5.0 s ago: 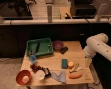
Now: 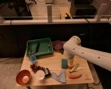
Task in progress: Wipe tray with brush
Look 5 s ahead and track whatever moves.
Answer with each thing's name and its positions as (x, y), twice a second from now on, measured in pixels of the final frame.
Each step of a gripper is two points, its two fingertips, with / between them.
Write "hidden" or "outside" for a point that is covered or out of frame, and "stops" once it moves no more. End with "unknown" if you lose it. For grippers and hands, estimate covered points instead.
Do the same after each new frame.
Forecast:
robot's right gripper: (70, 64)/(63, 53) (70, 64)/(63, 53) (68, 60)/(60, 50) (60, 49)/(51, 41) (48, 45)/(40, 39) (43, 44)/(40, 41) (43, 41)/(42, 41) (44, 42)/(40, 39) (40, 42)/(30, 38) (39, 44)/(29, 40) (39, 46)/(29, 42)

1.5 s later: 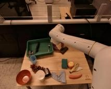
robot's right gripper: (60, 49)/(51, 41) (48, 45)/(40, 39) (43, 44)/(40, 41) (43, 41)/(42, 41) (44, 42)/(40, 39) (40, 42)/(30, 38) (39, 44)/(29, 40) (39, 46)/(29, 42) (38, 48)/(28, 44) (39, 48)/(30, 45) (36, 48)/(32, 46)

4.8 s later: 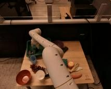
robot's right gripper: (37, 48)/(31, 46) (35, 47)/(33, 47) (35, 46)/(34, 46) (36, 45)/(35, 45) (38, 46)/(33, 43) (39, 47)/(32, 43) (41, 46)/(39, 45) (42, 46)/(41, 46) (44, 46)/(39, 44) (38, 47)/(28, 43) (35, 47)/(25, 44)

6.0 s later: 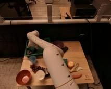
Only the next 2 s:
black-handled brush: (33, 49) (32, 49) (33, 49) (35, 48) (36, 48)
robot's right gripper: (36, 49)/(26, 48) (34, 49)/(30, 48) (34, 48)/(33, 48) (36, 46)/(35, 46) (37, 45)/(37, 45)

